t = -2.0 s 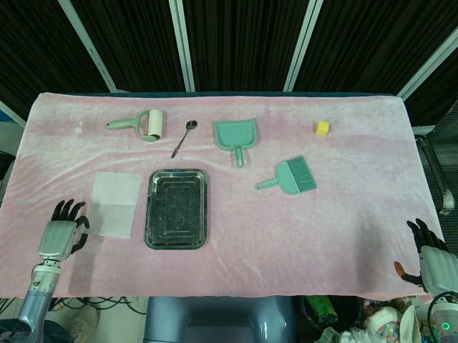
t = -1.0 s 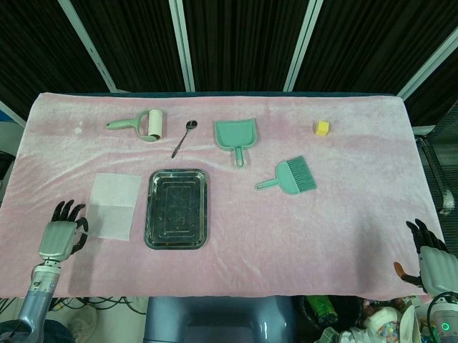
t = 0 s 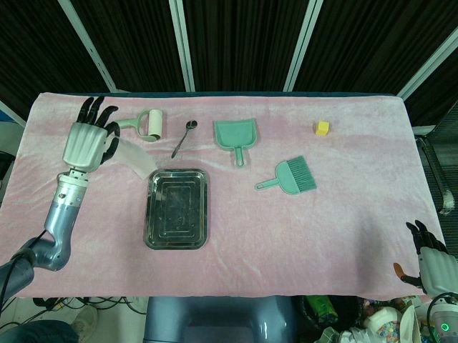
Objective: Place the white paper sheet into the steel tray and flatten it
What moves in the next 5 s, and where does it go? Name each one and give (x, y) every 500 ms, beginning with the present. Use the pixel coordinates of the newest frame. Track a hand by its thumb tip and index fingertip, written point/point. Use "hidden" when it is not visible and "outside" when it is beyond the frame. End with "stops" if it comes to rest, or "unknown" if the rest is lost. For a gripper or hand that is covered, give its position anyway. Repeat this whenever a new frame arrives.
white paper sheet: (135, 156) (172, 120) (178, 165) (178, 188) (180, 197) (184, 202) (182, 207) (181, 208) (180, 208) stops
left robot hand: (117, 138)/(118, 135) (145, 120)/(147, 117) (147, 188)/(149, 185) (156, 214)/(158, 212) (161, 226)/(164, 224) (164, 230)/(166, 228) (158, 231)/(160, 229) (158, 236)/(160, 233) stops

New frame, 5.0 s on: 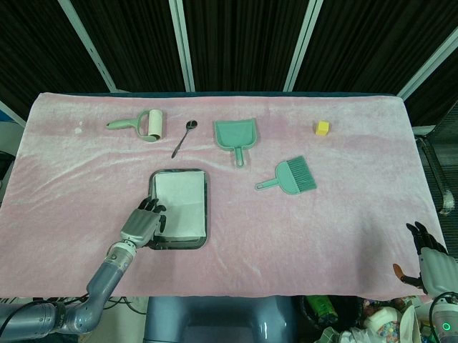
left robot hand: (159, 237)/(161, 232) (160, 237)/(161, 231) (161, 239)/(161, 229) (155, 241)/(168, 211) (161, 219)/(175, 193) (177, 218)/(191, 196) (177, 221)/(191, 199) (176, 223)/(190, 202) stops

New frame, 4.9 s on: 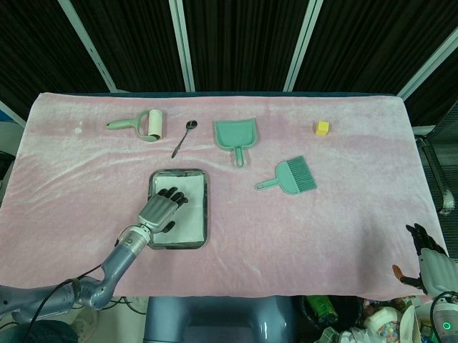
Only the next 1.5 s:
left robot hand: (174, 222)/(188, 202) (173, 217)/(187, 197) (112, 225)/(117, 193) (75, 229)/(76, 191)
right robot hand: (394, 266)/(406, 226) (394, 265)/(407, 225) (391, 257)/(400, 215) (389, 252)/(396, 209)

